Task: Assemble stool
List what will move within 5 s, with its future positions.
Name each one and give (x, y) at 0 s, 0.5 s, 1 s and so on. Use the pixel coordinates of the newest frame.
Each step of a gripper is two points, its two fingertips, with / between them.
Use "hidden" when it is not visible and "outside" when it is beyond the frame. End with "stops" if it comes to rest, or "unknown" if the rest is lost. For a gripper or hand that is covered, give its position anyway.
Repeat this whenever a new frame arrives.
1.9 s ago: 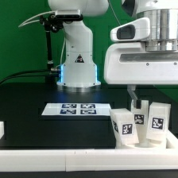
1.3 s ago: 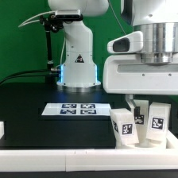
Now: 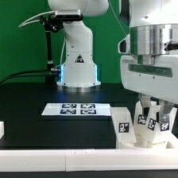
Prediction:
gripper: (151, 117)/(162, 121) (151, 117)/(153, 122) (156, 118)/(151, 123) (159, 117)/(154, 123) (158, 105)/(176, 109) (146, 109)/outside (141, 111)/outside (146, 114)/(174, 109) (144, 114)/(165, 107) (149, 120)/(170, 114) (152, 118)/(167, 116)

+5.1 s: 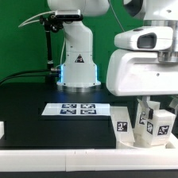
white stool leg: (159, 128) (155, 129) (152, 128) (153, 128) (151, 128) (149, 128) (147, 128) stops
gripper: (151, 118)/(168, 117) (149, 116)/(167, 119) (147, 114)/(160, 120) (155, 114)/(156, 120) (158, 113)/(156, 119) (170, 115)/(176, 125) (160, 104)/outside (149, 99)/outside (142, 104)/(176, 102) (150, 113)/(169, 106) (143, 115)/(161, 109)

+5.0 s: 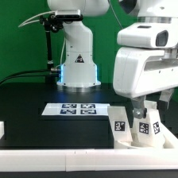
white stool leg: (147, 128) (147, 128) (148, 129) (150, 130) (154, 129) (159, 130) (161, 131) (162, 131) (160, 130) (156, 130) (156, 130)
white stool leg: (120, 125) (119, 125) (119, 124) (120, 123) (122, 123) (122, 124) (124, 125) (126, 122) (123, 124) (119, 127) (119, 127)
white stool leg: (144, 120) (145, 120) (147, 121) (150, 121) (152, 121) (148, 120) (145, 119) (146, 118) (143, 119) (139, 120) (139, 120)
gripper: (143, 115)/(161, 109) (140, 119)/(157, 114) (141, 118)/(157, 117) (140, 116)/(158, 120) (147, 115)/(163, 120) (155, 116)/(160, 122) (161, 116)/(161, 122) (167, 116)/(164, 120) (170, 116)/(166, 121) (168, 105)/(176, 109) (160, 105)/outside

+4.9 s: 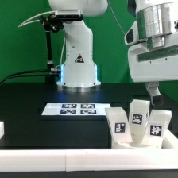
white stool leg: (156, 130) (156, 130) (156, 130) (156, 130) (156, 130) (155, 129) (153, 129) (150, 129) (146, 129) (133, 130) (129, 130)
white stool leg: (119, 127) (119, 127) (119, 127) (119, 127) (119, 126) (119, 125) (118, 123) (121, 121) (126, 118) (131, 117) (131, 118)
white stool leg: (139, 120) (139, 120) (139, 120) (139, 120) (139, 120) (139, 119) (140, 119) (148, 121) (161, 123) (163, 126) (161, 127)
round white stool seat: (137, 144) (137, 144) (137, 144) (137, 144) (137, 144) (136, 143) (136, 142) (138, 141) (141, 141) stops
gripper: (161, 105)/outside (146, 107)/outside (142, 107)/outside (147, 119)/(172, 114) (143, 121)/(158, 115) (158, 130)/(163, 123) (156, 128)/(163, 125) (144, 126)/(160, 126) (136, 125)/(154, 127) (127, 126)/(143, 132) (120, 123)/(131, 130)

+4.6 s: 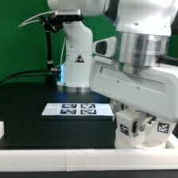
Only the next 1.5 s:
gripper: (123, 125)/(138, 132) (119, 122)/(129, 130) (116, 119)/(129, 132) (116, 85)/(136, 93)

